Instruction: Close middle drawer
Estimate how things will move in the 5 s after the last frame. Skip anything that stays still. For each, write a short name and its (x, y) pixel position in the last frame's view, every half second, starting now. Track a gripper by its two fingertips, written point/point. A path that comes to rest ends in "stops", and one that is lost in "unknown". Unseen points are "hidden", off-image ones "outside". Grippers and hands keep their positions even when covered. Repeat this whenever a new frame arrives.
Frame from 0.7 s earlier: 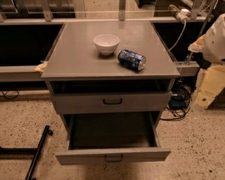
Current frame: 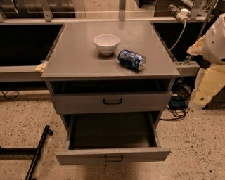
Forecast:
robot gripper: (187, 52)/(194, 107) (176, 91)/(179, 120) (159, 133)/(160, 139) (157, 139)/(158, 143) (153, 148)/(154, 152) (148, 158)/(150, 162) (144, 163)/(146, 167) (140, 165)/(141, 169) (136, 167)/(137, 171) (138, 165)/(139, 170) (139, 160)/(140, 165)

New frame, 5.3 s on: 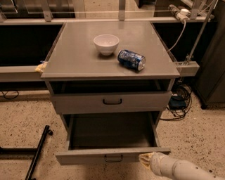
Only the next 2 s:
gray drawer with black handle: (113, 138) (113, 134) (112, 129) (112, 123) (111, 118)
robot gripper: (140, 156)/(140, 160) (141, 150)/(141, 153) (142, 141)/(142, 145) (142, 132)/(142, 136) (142, 123)/(142, 127)

